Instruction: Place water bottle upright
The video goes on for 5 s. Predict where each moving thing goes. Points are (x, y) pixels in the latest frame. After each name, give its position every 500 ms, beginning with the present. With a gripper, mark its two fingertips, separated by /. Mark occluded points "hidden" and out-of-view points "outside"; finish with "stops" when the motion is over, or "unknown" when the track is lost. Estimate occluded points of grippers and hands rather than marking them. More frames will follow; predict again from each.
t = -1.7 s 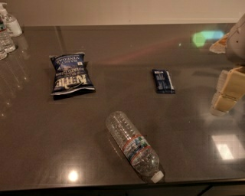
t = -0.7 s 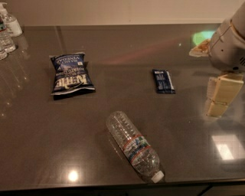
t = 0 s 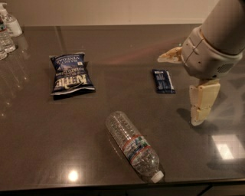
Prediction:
clear plastic water bottle: (134, 146) (134, 146) (134, 146) (134, 146) (134, 146) (134, 146) (134, 146) (136, 146) (142, 145) (139, 138) (133, 122)
robot gripper with yellow fingers: (158, 60)/(194, 124) (137, 66)/(185, 126) (120, 78)/(179, 127) (106, 92)/(175, 129) (98, 107)/(174, 131) (97, 129)/(173, 134) (103, 144)/(172, 139) (114, 152)/(168, 144) (127, 154)/(158, 148) (125, 149)/(155, 144) (119, 131)/(147, 133)

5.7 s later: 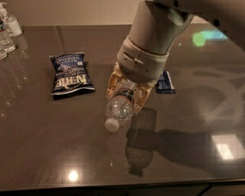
clear plastic water bottle: (124, 96) (125, 89) (125, 86) (124, 86) (119, 86) (118, 86) (120, 88) (122, 92) (122, 94) (122, 95) (122, 96)
robot gripper with yellow fingers: (108, 98)/(135, 114) (112, 82)/(131, 104) (115, 75)/(126, 100) (117, 72)/(122, 98) (117, 72)/(118, 98) (118, 73)/(118, 98) (121, 76)/(121, 101) (124, 79)/(123, 103) (125, 82)/(124, 105) (125, 82)/(124, 106) (124, 84)/(125, 107)

